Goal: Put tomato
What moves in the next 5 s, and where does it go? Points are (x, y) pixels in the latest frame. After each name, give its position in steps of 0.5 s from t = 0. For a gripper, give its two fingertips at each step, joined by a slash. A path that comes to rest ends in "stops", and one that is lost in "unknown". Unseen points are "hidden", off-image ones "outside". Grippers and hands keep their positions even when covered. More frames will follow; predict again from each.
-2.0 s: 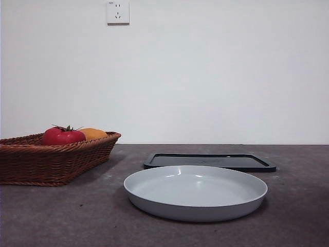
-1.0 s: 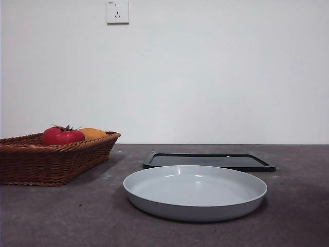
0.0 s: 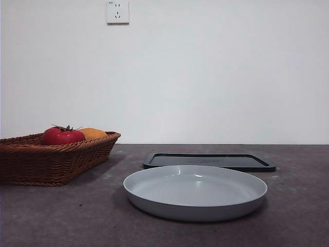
red tomato: (63, 142) (63, 142) (63, 142) (63, 142) (63, 142) (63, 142) (61, 142) (56, 138) (68, 106) (140, 96) (188, 139)
left gripper: outside (41, 10)/(50, 0) (58, 23)/(75, 0) (37, 43)/(66, 8) (18, 77)/(67, 63) (41, 116)/(83, 117) (48, 137)/(86, 141) (44, 137)/(80, 140) (55, 107)/(94, 113) (127, 100)/(170, 105) (173, 140)/(223, 148)
right gripper: outside (296, 9)/(285, 0) (277, 7)/(265, 0) (294, 20)/(278, 0) stops

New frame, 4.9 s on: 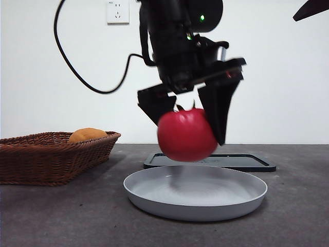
red tomato: (188, 135) (193, 161) (194, 170) (197, 173) (199, 173) (200, 173) (201, 173) (201, 173) (203, 173) (201, 167) (199, 134)
left gripper: (172, 137)/(222, 145) (176, 159)/(228, 173) (177, 154)/(232, 162) (150, 96)/(199, 86) (112, 10)/(154, 0) (42, 24)/(54, 0) (51, 9)/(58, 0) (54, 4)/(59, 0) stops
right gripper: (294, 20)/(278, 0) (294, 20)/(278, 0) (294, 20)/(278, 0) (294, 19)/(277, 0) (289, 13)/(273, 0) (288, 13)/(273, 1) (222, 14)/(250, 36) (180, 88)/(229, 106) (172, 173)/(227, 170) (174, 179)/(223, 170) (181, 141)/(212, 140)

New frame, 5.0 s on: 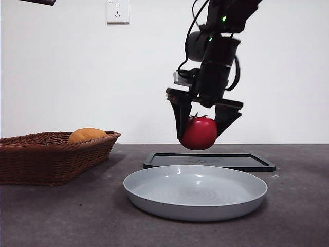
red tomato: (198, 133) (202, 146) stops
right gripper: (180, 140)/(212, 140) (185, 153)/(215, 152) (190, 76)/(225, 79) outside outside outside outside outside outside outside outside

